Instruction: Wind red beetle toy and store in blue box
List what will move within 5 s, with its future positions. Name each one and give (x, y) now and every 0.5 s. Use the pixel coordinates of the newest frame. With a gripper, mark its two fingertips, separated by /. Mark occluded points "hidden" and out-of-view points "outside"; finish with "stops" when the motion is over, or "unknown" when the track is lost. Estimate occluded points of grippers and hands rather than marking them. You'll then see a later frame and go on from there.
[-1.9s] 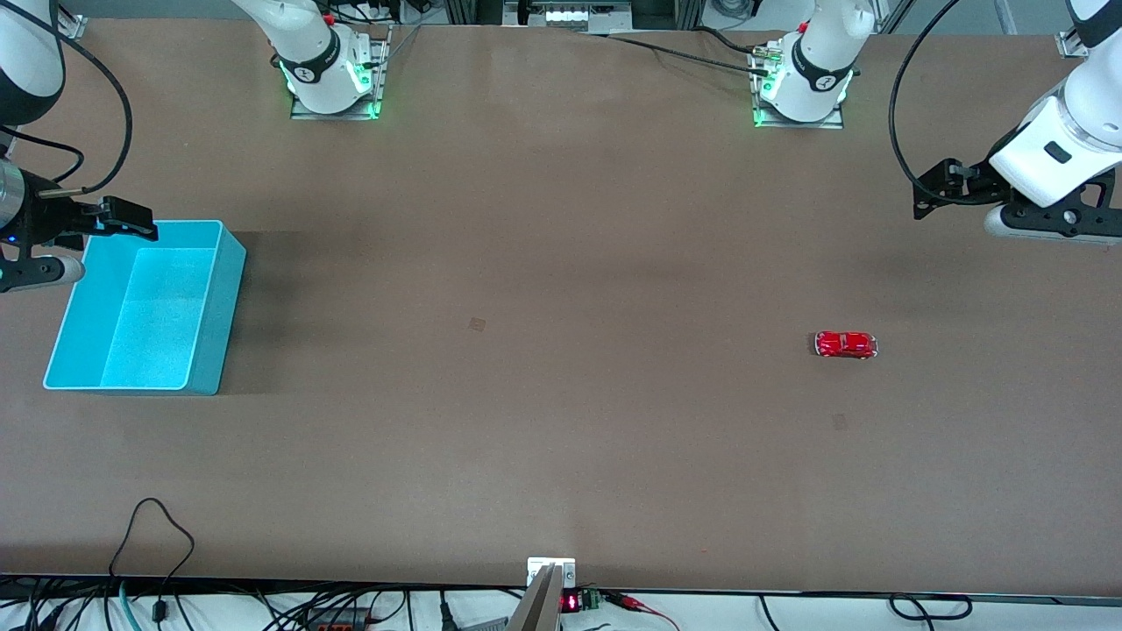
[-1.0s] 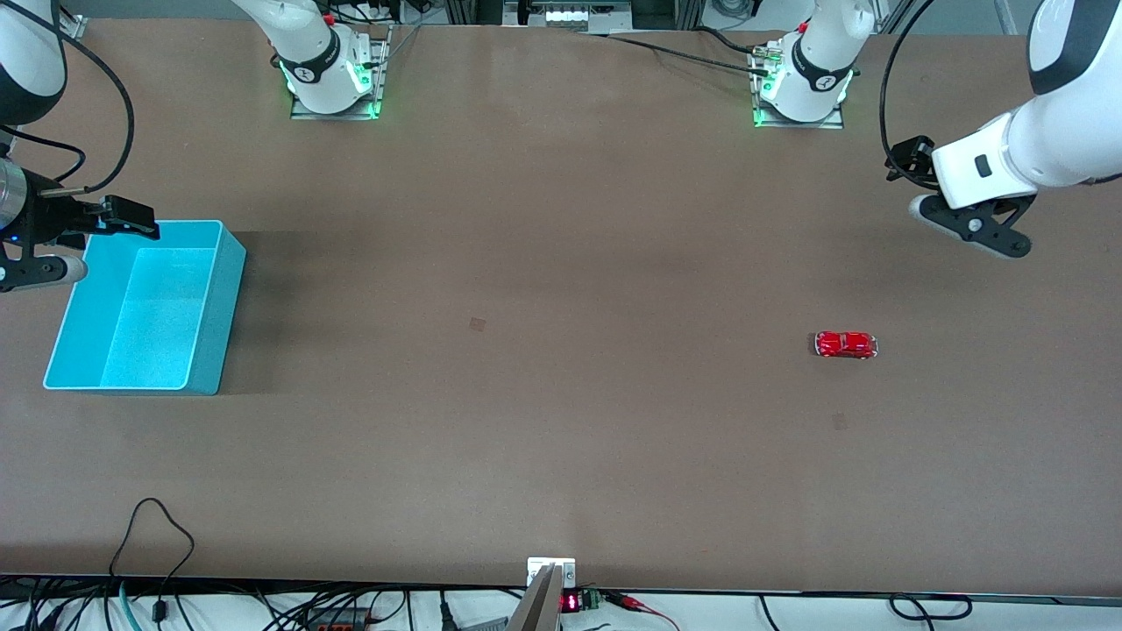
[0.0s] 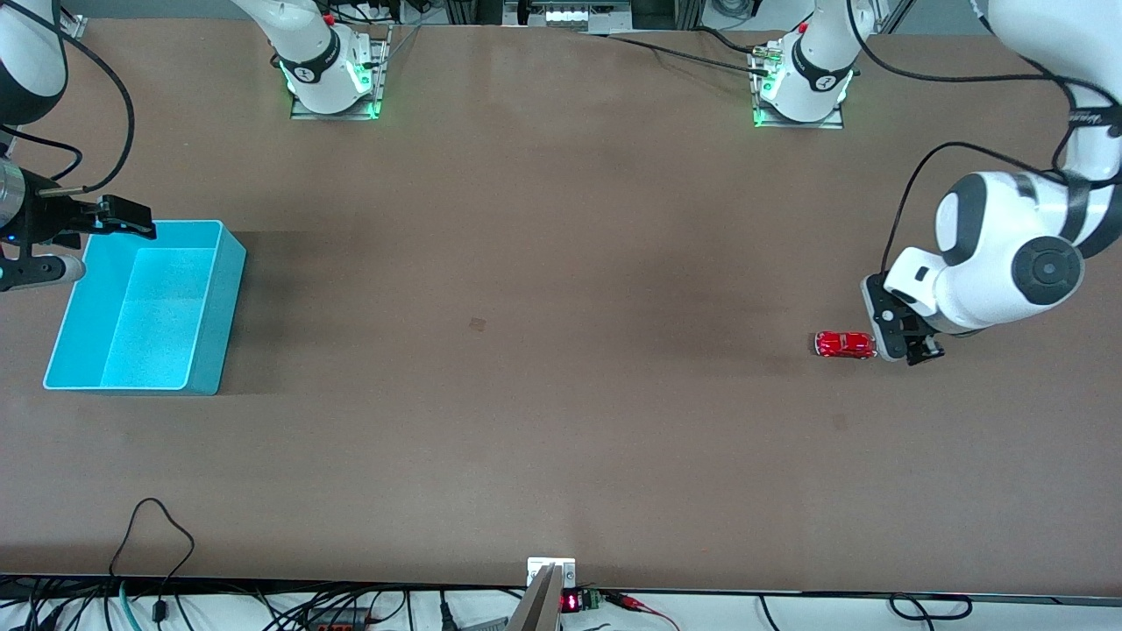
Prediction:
red beetle toy car: (845, 345) (845, 345) (845, 345) (858, 345) (881, 343) (912, 341) (874, 342) (790, 346) (587, 352) (350, 357) (268, 361)
robot's left gripper: (880, 296)/(896, 345) (859, 317)/(869, 362) (852, 329)/(857, 357) (849, 333)/(852, 354) (896, 331)/(900, 351) (931, 328)/(936, 348) (925, 316)/(934, 352) (932, 304)/(943, 350) (943, 297)/(959, 345) (933, 282)/(952, 331) (926, 278)/(947, 328)
robot's right gripper: (81, 241)/(150, 233) (76, 240)/(145, 231) (80, 236)/(149, 230) (82, 234)/(151, 228) (87, 235)/(156, 228) (87, 235)/(156, 228) (90, 235)/(159, 228) (106, 237)/(175, 228) stops

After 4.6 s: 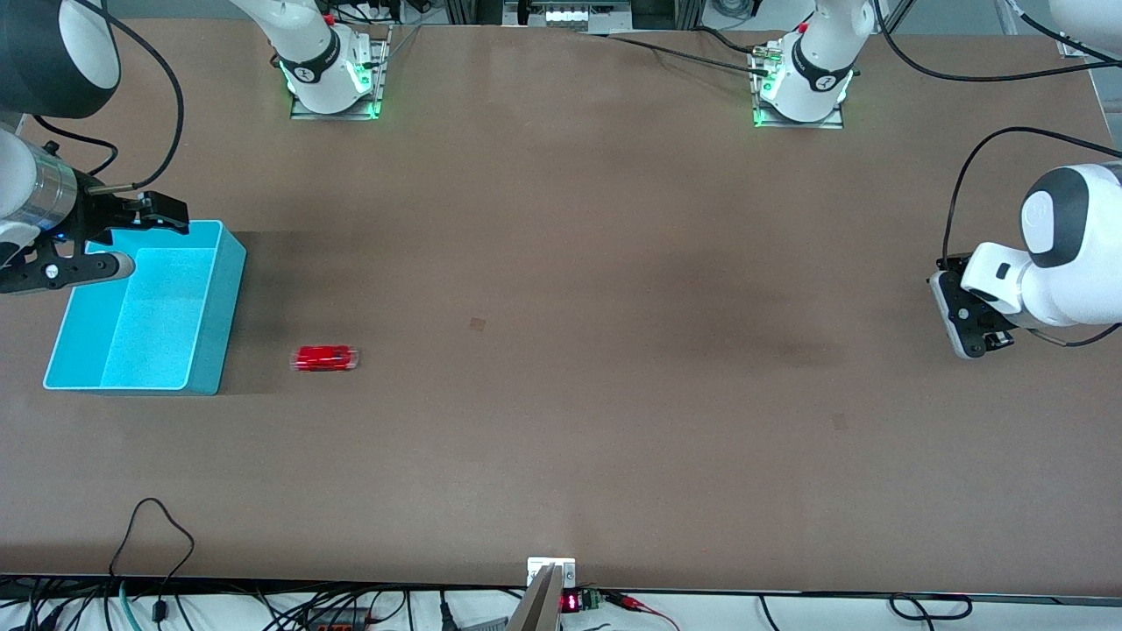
red beetle toy car: (324, 358) (261, 361) stops
robot's left gripper: (933, 281)/(952, 331) (926, 278)/(948, 328) (936, 262)/(976, 309) (922, 249)/(987, 278) (945, 266)/(1020, 272) (955, 258)/(1029, 256) (942, 236)/(1015, 236) (938, 236)/(1011, 236) (932, 235)/(1005, 236) (928, 236)/(1001, 238) (919, 235)/(993, 238)
robot's right gripper: (112, 238)/(181, 228) (112, 238)/(181, 228) (110, 237)/(179, 228) (110, 238)/(180, 228) (111, 238)/(180, 228) (117, 237)/(185, 227) (121, 242)/(186, 228) (137, 290)/(187, 259) (171, 325)/(199, 278) (217, 352)/(231, 304) (241, 373)/(252, 327)

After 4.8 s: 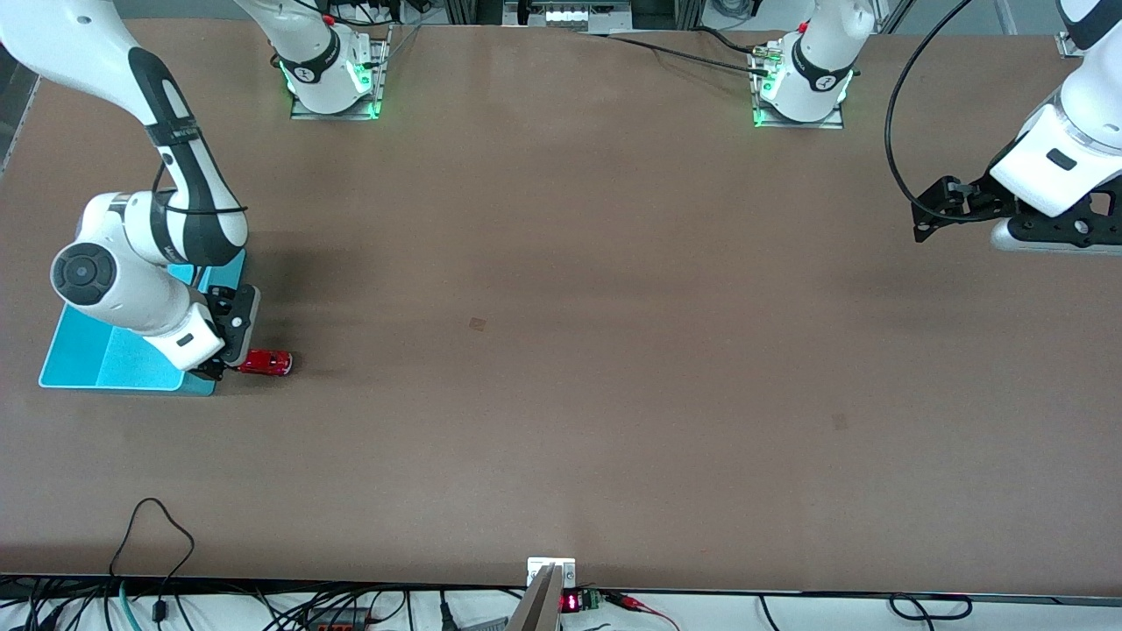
red beetle toy car: (261, 361) (261, 361) (263, 360) (265, 360) (266, 359) (177, 331) (126, 300) (144, 293) (170, 289) (178, 291) (180, 293)
robot's right gripper: (231, 366)/(243, 319) (251, 376)/(261, 331) (259, 379)/(269, 335) (262, 373)/(269, 343) (261, 366)/(273, 345) (168, 336)/(192, 319) (107, 306)/(137, 303) (128, 294)/(154, 296) (158, 294)/(182, 295) (163, 292)/(187, 294) (136, 294)/(185, 297)

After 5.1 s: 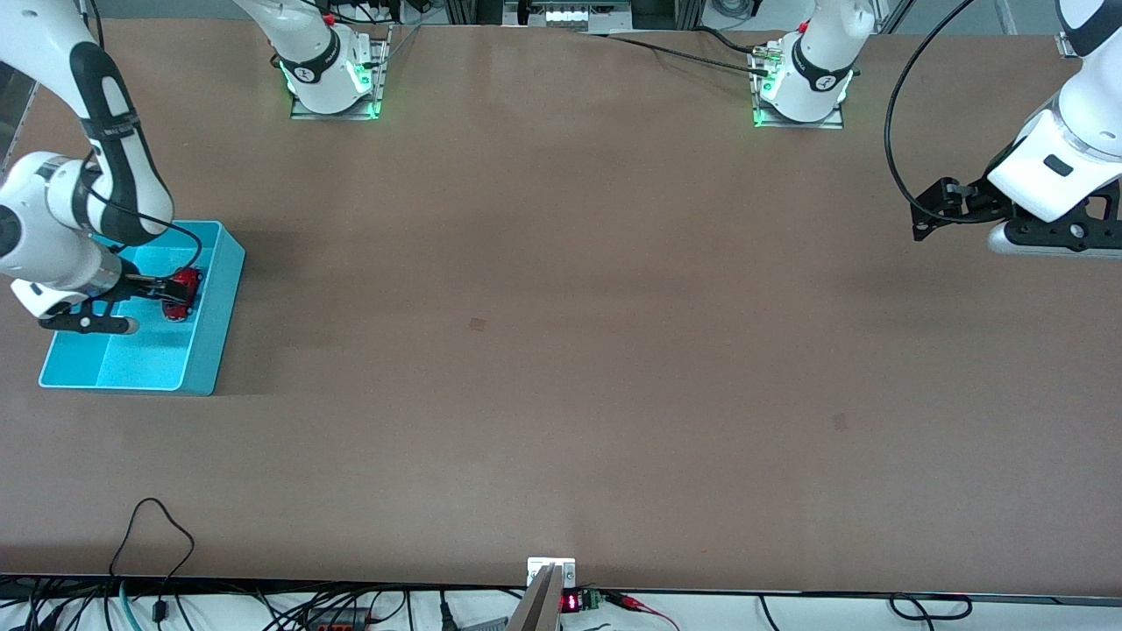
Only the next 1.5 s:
robot's right gripper: (131, 294)/(180, 298) (61, 266)/(125, 268) (31, 227)/(104, 225) (45, 225)/(116, 221)

